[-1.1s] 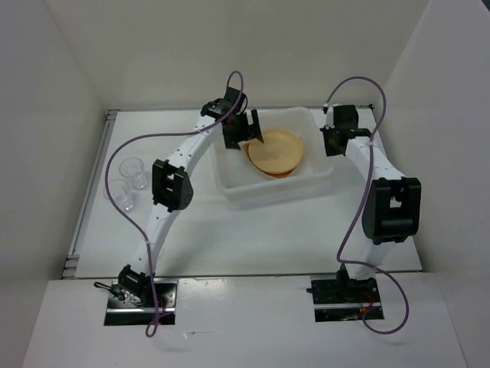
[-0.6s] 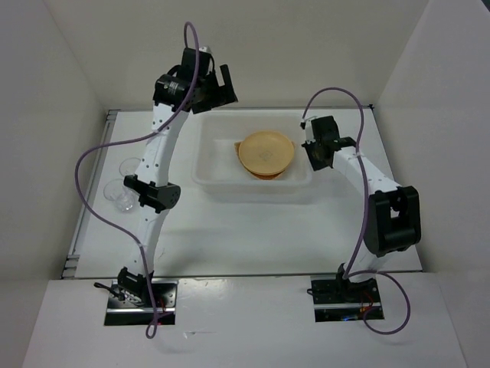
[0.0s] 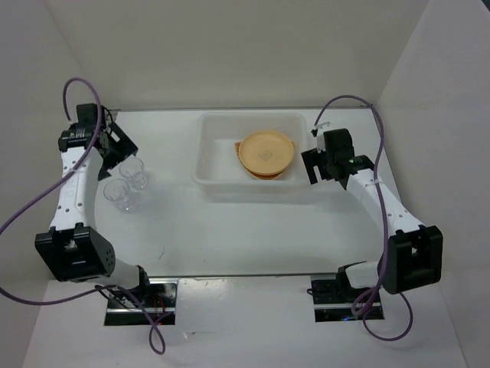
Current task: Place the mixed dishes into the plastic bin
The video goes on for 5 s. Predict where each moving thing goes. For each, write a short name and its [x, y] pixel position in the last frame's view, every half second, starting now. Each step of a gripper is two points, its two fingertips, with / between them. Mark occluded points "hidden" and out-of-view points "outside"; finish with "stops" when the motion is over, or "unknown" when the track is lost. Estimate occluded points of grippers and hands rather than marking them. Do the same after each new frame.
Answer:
clear plastic cup: [134, 173] [134, 173] [136, 172] [160, 127] [200, 93] [219, 139] [221, 146] stops
clear plastic cup: [119, 195] [119, 195] [119, 195] [119, 195] hidden [119, 195] [119, 195] [119, 195] [119, 195] [121, 194] [142, 168]
robot's left gripper: [112, 173]/[134, 155] [129, 167]/[151, 154] [142, 169]/[163, 160] [142, 135]/[142, 135] [234, 105]/[234, 105] [227, 136]/[227, 136] [221, 134]/[234, 135] [145, 131]/[174, 119] [110, 195]/[133, 180] [122, 191]/[142, 180] [123, 169]/[124, 168]
robot's right gripper: [314, 175]/[339, 166] [314, 183]/[339, 175] [322, 183]/[348, 174] [325, 185]/[351, 177] [325, 187]/[351, 179] [325, 187]/[351, 180] [324, 188]/[350, 180] [322, 189]/[347, 181] stops

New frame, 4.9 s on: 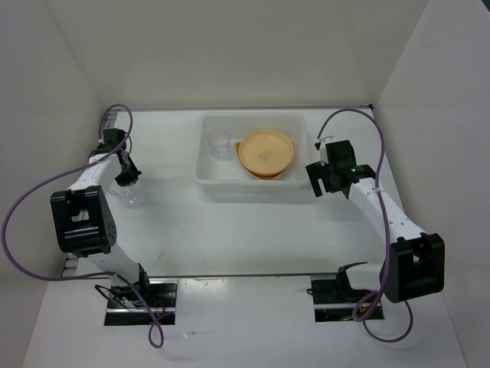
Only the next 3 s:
clear plastic cup: [125, 191] [189, 107] [209, 129] [218, 164] stops
robot's left gripper: [131, 183]/[132, 182] [183, 87]/[184, 87] [235, 162]/[236, 162] [227, 166]/[227, 166] [213, 145]/[236, 151] [155, 146]/[186, 147] unknown

